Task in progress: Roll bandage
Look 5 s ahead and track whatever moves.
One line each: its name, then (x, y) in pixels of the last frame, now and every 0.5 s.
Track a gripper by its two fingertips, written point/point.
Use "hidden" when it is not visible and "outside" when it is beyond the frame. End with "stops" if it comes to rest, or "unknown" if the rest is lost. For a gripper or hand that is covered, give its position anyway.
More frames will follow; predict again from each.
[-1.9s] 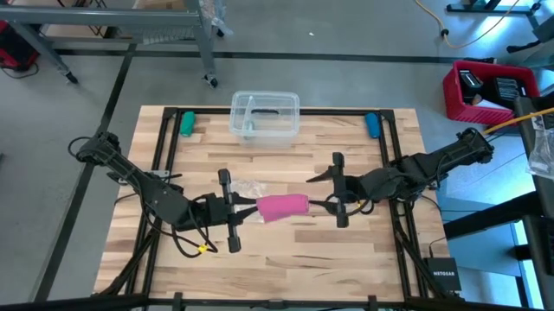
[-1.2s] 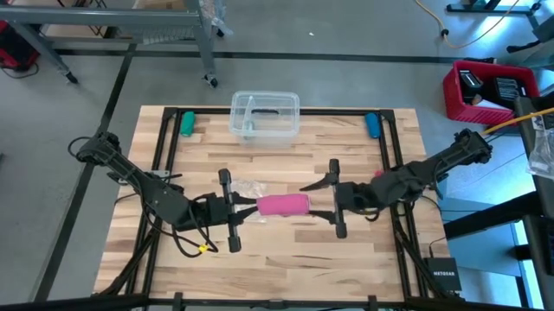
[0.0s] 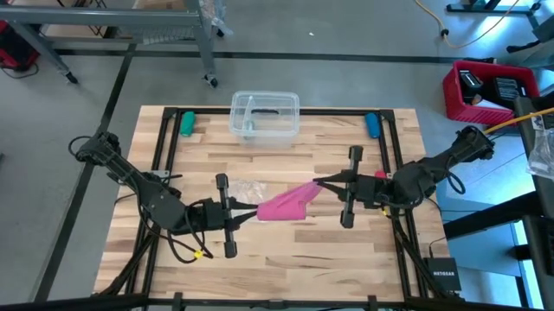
pink bandage roll: (285, 206) (284, 203) (283, 204) (283, 204) (283, 205) (282, 199) (281, 194) (282, 190) (289, 194) (294, 192) (297, 191)
robot's left gripper: (264, 210)/(265, 210) (267, 203)/(267, 203) (267, 203)/(267, 204) (267, 203)/(267, 203) (267, 203)/(267, 204) (265, 205)/(265, 205) (255, 202)/(255, 202) (261, 179)/(262, 179) (268, 173)/(268, 173) (274, 173)/(274, 174) (280, 182)/(280, 183)
robot's right gripper: (313, 180)/(313, 179) (296, 190)/(297, 179) (323, 202)/(323, 185) (308, 207)/(310, 191) (293, 213)/(292, 196) (294, 199)/(294, 197) (295, 206)/(295, 206) (298, 224)/(298, 224) (306, 244)/(306, 244) (306, 237)/(306, 237) (307, 215)/(307, 215)

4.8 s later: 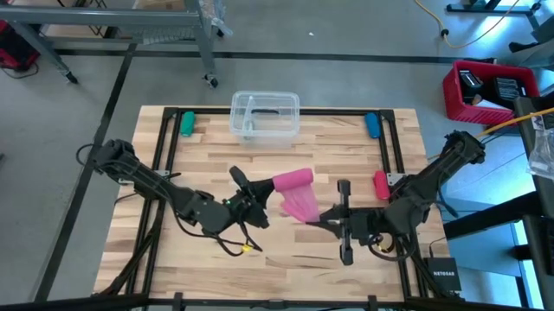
pink bandage roll: (296, 190) (296, 193) (295, 198) (295, 204) (295, 209) (295, 210) (301, 217) (303, 223) (303, 230) stops
robot's left gripper: (277, 177)/(277, 177) (283, 193)/(283, 193) (279, 207)/(279, 207) (279, 209)/(279, 209) (278, 209)/(278, 209) (277, 209)/(277, 209) (282, 215)/(282, 216) (285, 215)/(285, 215) (286, 221)/(286, 221) (285, 239)/(285, 239) (289, 228)/(289, 228)
robot's right gripper: (307, 225)/(307, 225) (299, 197)/(299, 196) (295, 171)/(295, 171) (288, 189)/(288, 185) (299, 192)/(300, 174) (324, 201)/(323, 183) (334, 217)/(336, 200) (323, 219)/(324, 207) (317, 209)/(317, 208) (316, 220)/(317, 219) (319, 238)/(319, 237)

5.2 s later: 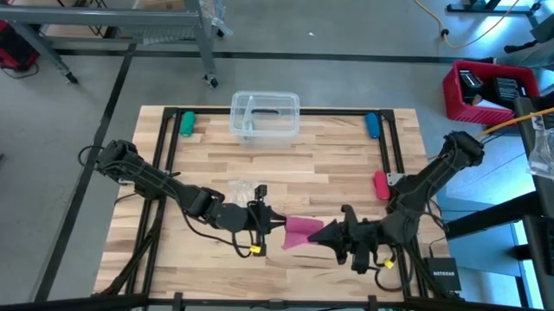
robot's left gripper: (290, 221)/(290, 222) (286, 223)/(286, 224) (285, 241)/(285, 241) (281, 252)/(281, 253) (280, 246)/(280, 247) (282, 238)/(282, 238) (284, 233)/(284, 234) (285, 230)/(285, 230) (285, 231)/(285, 231) (283, 227)/(283, 227) (282, 219)/(282, 219)
robot's right gripper: (308, 240)/(308, 240) (316, 224)/(316, 224) (314, 206)/(314, 206) (312, 202)/(312, 201) (308, 206)/(308, 206) (306, 217)/(306, 217) (305, 231)/(305, 231) (307, 243)/(306, 237) (330, 234)/(326, 214) (327, 230)/(324, 210) (325, 242)/(320, 221)

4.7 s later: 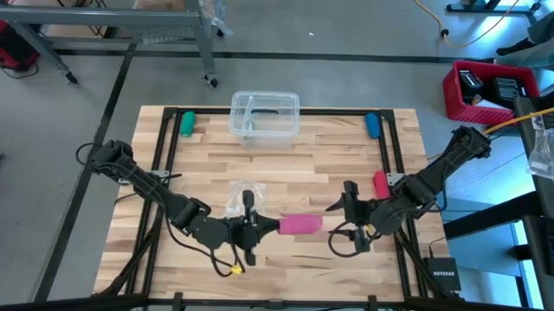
pink bandage roll: (300, 225) (300, 221) (301, 227) (302, 236) (303, 238) (304, 227) (303, 212) (304, 214) (304, 213) (305, 213) (305, 222)
robot's left gripper: (282, 223)/(282, 224) (282, 221)/(282, 222) (283, 223)/(283, 224) (283, 237)/(283, 237) (284, 229)/(284, 229) (288, 224)/(288, 224) (288, 211)/(288, 211) (288, 211)/(288, 211) (289, 209)/(289, 209) (289, 211)/(289, 211) (288, 227)/(288, 227)
robot's right gripper: (329, 231)/(326, 211) (319, 229)/(318, 208) (314, 219)/(315, 198) (311, 210)/(314, 189) (320, 201)/(323, 182) (319, 215)/(321, 196) (320, 213)/(320, 195) (317, 208)/(317, 201) (314, 206)/(314, 201) (312, 203)/(312, 202) (311, 197)/(311, 197)

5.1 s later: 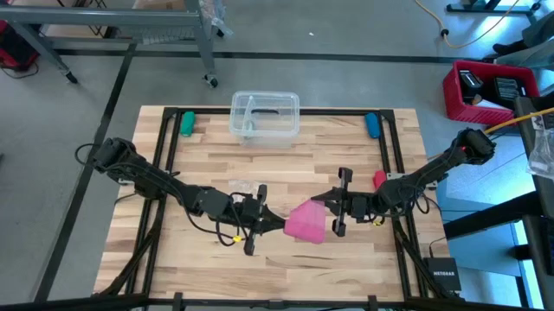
pink bandage roll: (306, 224) (306, 222) (306, 219) (302, 218) (301, 213) (301, 210) (300, 208) (299, 208) (299, 212) stops
robot's left gripper: (288, 227)/(288, 227) (289, 220)/(289, 220) (289, 216)/(289, 216) (285, 214)/(285, 215) (286, 212)/(286, 212) (286, 211)/(286, 211) (285, 211)/(285, 212) (286, 213)/(286, 213) (285, 213)/(285, 214) (285, 212)/(285, 214) (273, 202)/(274, 215)
robot's right gripper: (311, 198)/(311, 198) (308, 210)/(308, 208) (308, 214)/(308, 211) (325, 221)/(322, 206) (324, 231)/(318, 209) (303, 230)/(299, 209) (298, 220)/(296, 200) (300, 215)/(298, 196) (298, 219)/(295, 205) stops

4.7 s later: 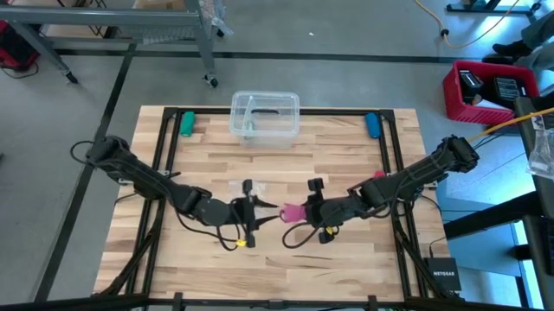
robot's left gripper: (279, 208)/(280, 216) (270, 200)/(271, 213) (256, 202)/(259, 213) stops
robot's right gripper: (299, 217)/(298, 209) (301, 215)/(299, 207) (302, 212)/(301, 206) (302, 207)/(301, 197) (309, 208)/(307, 192) (294, 216)/(292, 200) (288, 207)/(288, 191) stops

